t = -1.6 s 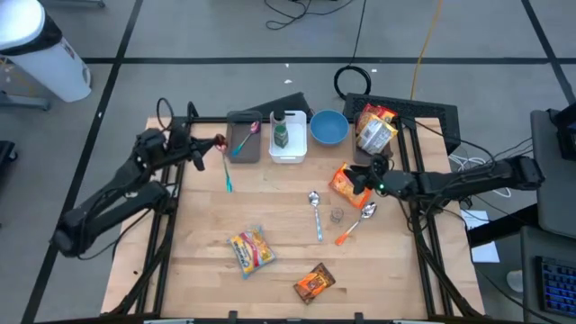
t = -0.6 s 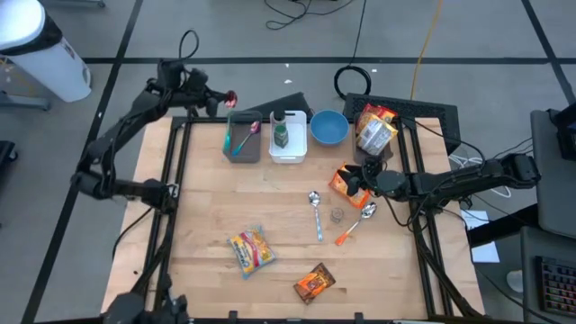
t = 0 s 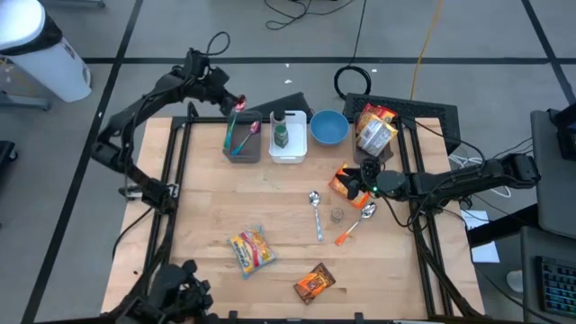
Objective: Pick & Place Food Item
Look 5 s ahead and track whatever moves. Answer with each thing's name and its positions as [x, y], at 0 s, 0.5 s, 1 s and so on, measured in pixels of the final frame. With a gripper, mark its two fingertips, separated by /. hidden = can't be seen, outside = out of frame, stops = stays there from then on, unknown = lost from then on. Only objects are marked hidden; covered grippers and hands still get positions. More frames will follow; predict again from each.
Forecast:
iridescent spoon with teal handle: [234, 121] [239, 127] [242, 132] [242, 137] stops
robot's left gripper: [238, 100]/[238, 100] [245, 107]/[245, 107] [249, 114]/[249, 114] [251, 121]/[251, 121] [251, 119]/[251, 119] [251, 125]/[251, 126] [252, 117]/[254, 119] [253, 108]/[257, 113] [253, 93]/[257, 98] [258, 88]/[263, 91] [232, 67]/[236, 74]

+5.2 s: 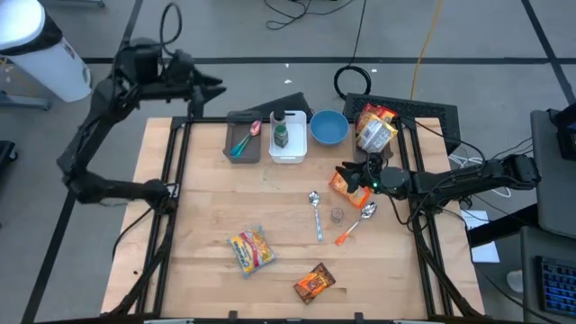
robot's left gripper: [224, 82]/[227, 88] [224, 124]/[224, 130] [248, 157]/[247, 161] [268, 183]/[268, 187] [278, 186]/[280, 194] [276, 173]/[279, 181] [278, 174]/[280, 182] [258, 211]/[260, 217] [237, 231]/[241, 237] [238, 244]/[242, 249] [226, 252]/[231, 255]
robot's right gripper: [336, 167]/[342, 163] [336, 166]/[342, 163] [332, 180]/[336, 176] [331, 195]/[333, 189] [331, 198]/[330, 190] [330, 193]/[329, 186] [338, 189]/[340, 176] [336, 199]/[337, 186] [324, 214]/[325, 200] [326, 220]/[326, 208] [325, 220]/[326, 208]

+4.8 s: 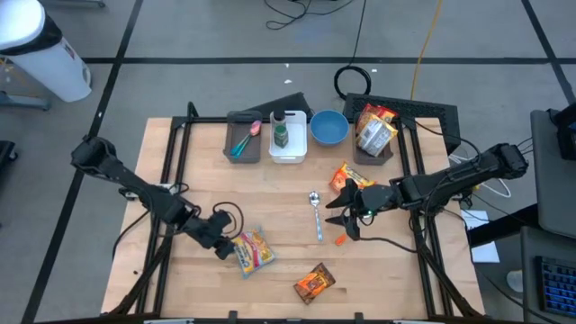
yellow and blue snack bag: [252, 251] [252, 251] [252, 251] [253, 250] [253, 250] [253, 250] [253, 250] [254, 252] [261, 254] [267, 232] [273, 208]
robot's left gripper: [229, 248]/[234, 253] [225, 251]/[230, 253] [228, 245]/[233, 246] [227, 242]/[232, 242] [227, 239]/[233, 239] [229, 238]/[235, 237] [230, 239]/[235, 239] [234, 239]/[234, 239] [242, 243]/[242, 243] [260, 227]/[260, 227] [271, 201]/[271, 201]
robot's right gripper: [325, 220]/[326, 208] [325, 220]/[326, 208] [325, 220]/[326, 208] [325, 220]/[326, 208] [325, 217]/[326, 205] [325, 217]/[326, 205] [325, 217]/[326, 205] [325, 217]/[326, 205] [324, 216]/[325, 204] [315, 205]/[316, 194] [313, 203]/[313, 192]

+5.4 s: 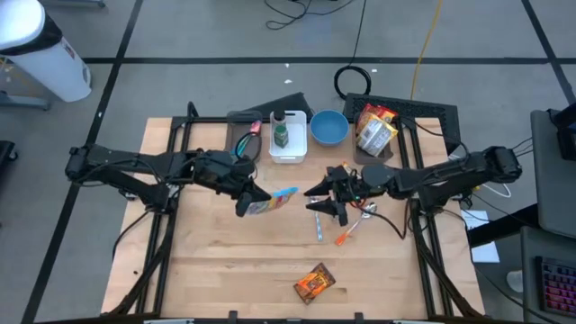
yellow and blue snack bag: [271, 202] [271, 205] [273, 211] [272, 212] [271, 211] [275, 212] [272, 212] [273, 212] [276, 212] [277, 211] [297, 186]
robot's left gripper: [271, 198]/[271, 198] [272, 202]/[272, 202] [272, 201]/[272, 201] [272, 203]/[272, 203] [271, 203]/[271, 203] [271, 203]/[271, 203] [272, 203]/[272, 203] [272, 203]/[272, 203] [272, 201]/[272, 201] [276, 185]/[276, 189] [271, 159]/[270, 166]
robot's right gripper: [306, 206]/[304, 195] [290, 210]/[287, 198] [283, 208]/[280, 196] [282, 200]/[279, 188] [283, 204]/[280, 192] [285, 211]/[281, 199] [284, 210]/[282, 200] [283, 206]/[282, 203] [282, 204]/[282, 204] [282, 204]/[282, 204] [290, 181]/[290, 181]

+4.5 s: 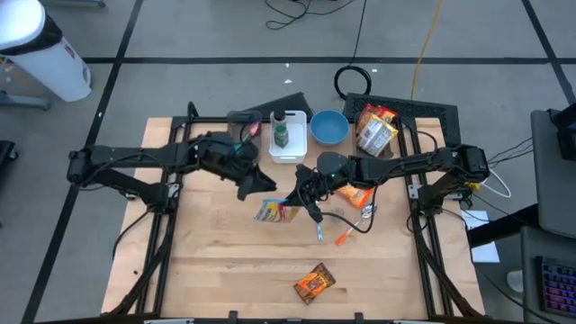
yellow and blue snack bag: [277, 211] [297, 186] [318, 160] [337, 140] [358, 138] [371, 136] stops
robot's left gripper: [276, 185]/[276, 189] [271, 159]/[270, 166] [248, 139]/[246, 148] [238, 149]/[235, 159] [240, 143]/[239, 152] [252, 136]/[251, 143] [258, 143]/[257, 149] [259, 143]/[258, 150] [259, 142]/[259, 149] [260, 137]/[260, 144] [260, 137]/[260, 144]
robot's right gripper: [282, 204]/[282, 204] [290, 181]/[290, 181] [318, 135]/[318, 135] [343, 136]/[343, 136] [370, 133]/[370, 133] [382, 122]/[382, 122] [376, 124]/[376, 124] [372, 130]/[372, 130] [371, 137]/[371, 137] [373, 140]/[373, 140] [374, 140]/[381, 133]

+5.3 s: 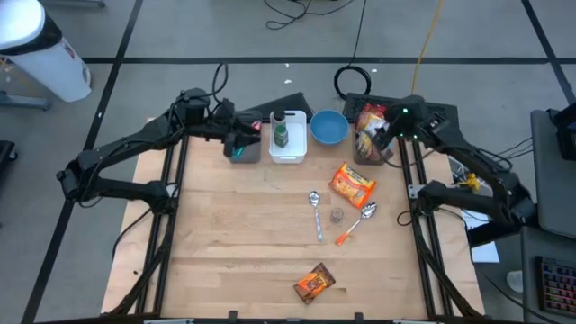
robot's left gripper: [260, 132]/[261, 139] [259, 129]/[261, 136] [261, 153]/[261, 161] [261, 172]/[259, 181] [267, 174]/[266, 184] [298, 192]/[297, 199] [305, 197]/[305, 204] [301, 188]/[300, 194] stops
robot's right gripper: [375, 129]/[384, 121] [362, 113]/[366, 106] [335, 145]/[337, 136] [307, 185]/[309, 173] [316, 211]/[318, 198] [359, 209]/[363, 195] [374, 211]/[378, 203] [379, 214]/[384, 207] [370, 217]/[375, 212] [370, 214]/[375, 210] [371, 205]/[376, 200]

